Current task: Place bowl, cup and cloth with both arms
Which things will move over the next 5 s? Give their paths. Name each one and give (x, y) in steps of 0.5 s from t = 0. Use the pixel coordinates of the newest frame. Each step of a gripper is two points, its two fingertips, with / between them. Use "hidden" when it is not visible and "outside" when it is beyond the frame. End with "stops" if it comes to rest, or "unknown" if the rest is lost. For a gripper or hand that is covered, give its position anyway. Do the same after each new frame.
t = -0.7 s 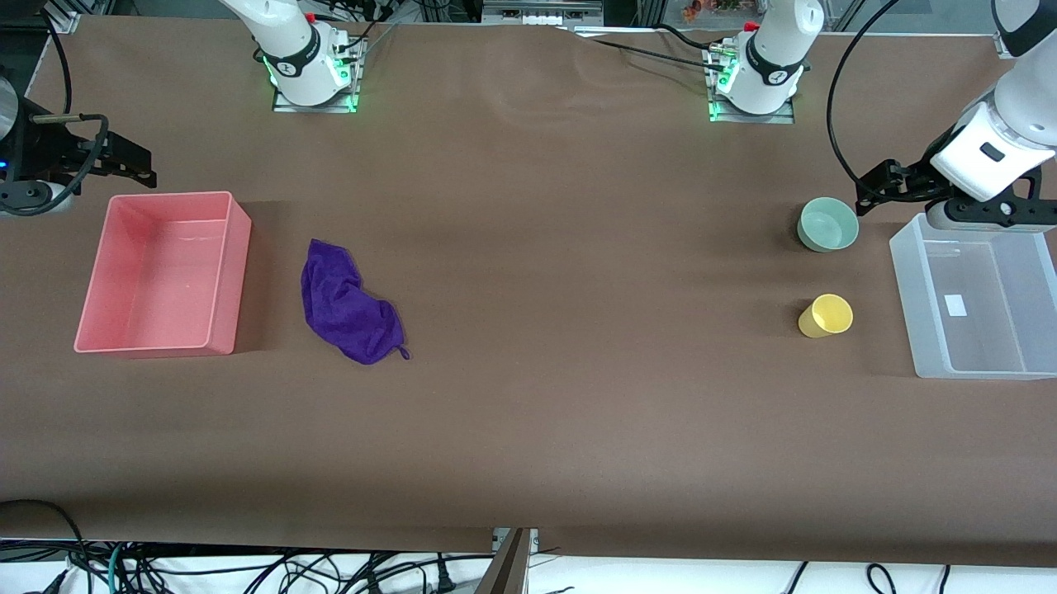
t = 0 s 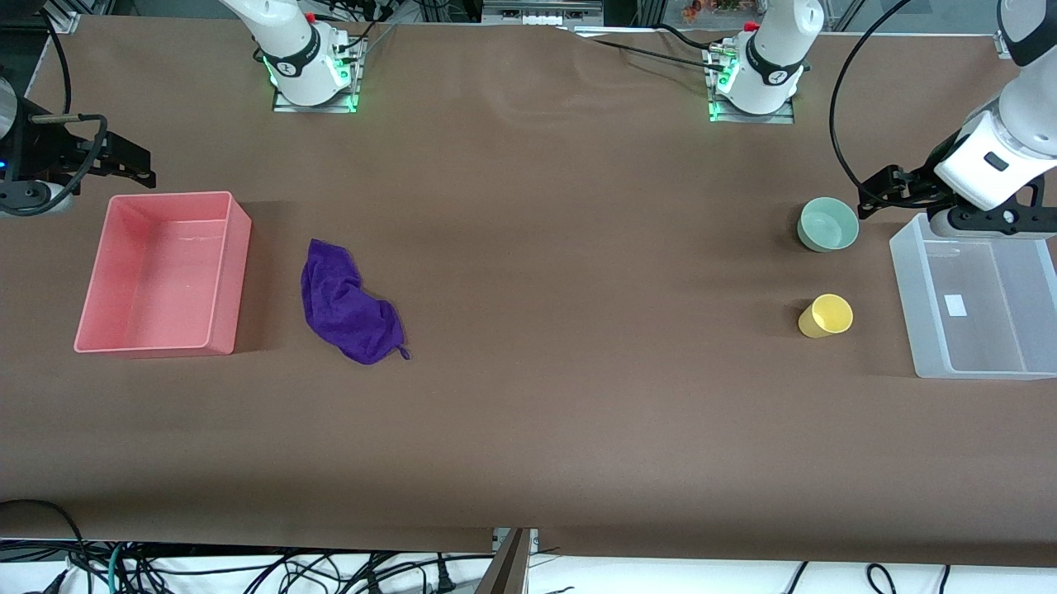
purple cloth: (348, 307) (348, 307) (348, 307) (348, 307) (348, 307) (348, 307) (348, 309) (348, 311) (315, 300) (229, 271) (142, 241)
green bowl: (827, 224) (827, 224) (827, 224) (827, 224) (827, 224) (840, 230) (896, 254) (952, 277) (983, 293) (976, 295) (969, 297)
robot's left gripper: (862, 213)/(924, 214) (856, 199)/(917, 206) (912, 216)/(963, 243) (874, 236)/(910, 266) (841, 239)/(867, 264) (846, 249)/(849, 253) (894, 251)/(895, 252) (1017, 288)/(1018, 290) (997, 315)/(999, 317) (992, 307)/(1018, 332) (905, 303)/(946, 331)
robot's right gripper: (80, 188)/(150, 181) (79, 188)/(149, 181) (82, 191)/(151, 184) (125, 234)/(187, 227) (240, 293)/(290, 288) (295, 316)/(340, 309) (319, 316)/(354, 309) (334, 315)/(340, 314) (297, 299)/(303, 298) (180, 250)/(187, 248) (108, 233)/(115, 231)

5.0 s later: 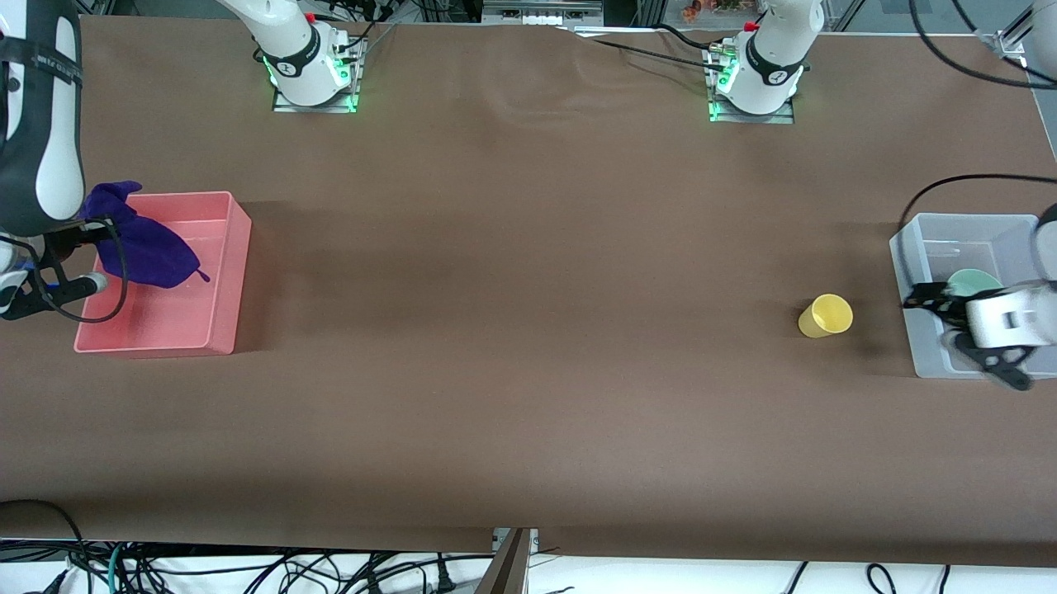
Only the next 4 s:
purple cloth: (142, 241) (161, 257) (177, 269) stops
yellow cup: (826, 315) (824, 314) (845, 309) (954, 287) (1011, 286) (987, 297) stops
robot's left gripper: (905, 303)/(946, 331) (831, 311)/(856, 325) (841, 322)/(842, 323) (959, 300)/(961, 301) (1046, 300)/(1048, 301) (1002, 304)/(1012, 310) (993, 275)/(1037, 308) (904, 251)/(955, 279) (839, 239)/(901, 252)
robot's right gripper: (108, 233)/(115, 231) (127, 242)/(133, 240) (152, 262)/(158, 260) (165, 274)/(180, 268) (117, 259)/(166, 237) (140, 232)/(203, 218) (90, 202)/(164, 187) (100, 192)/(173, 177) (101, 195)/(173, 181)

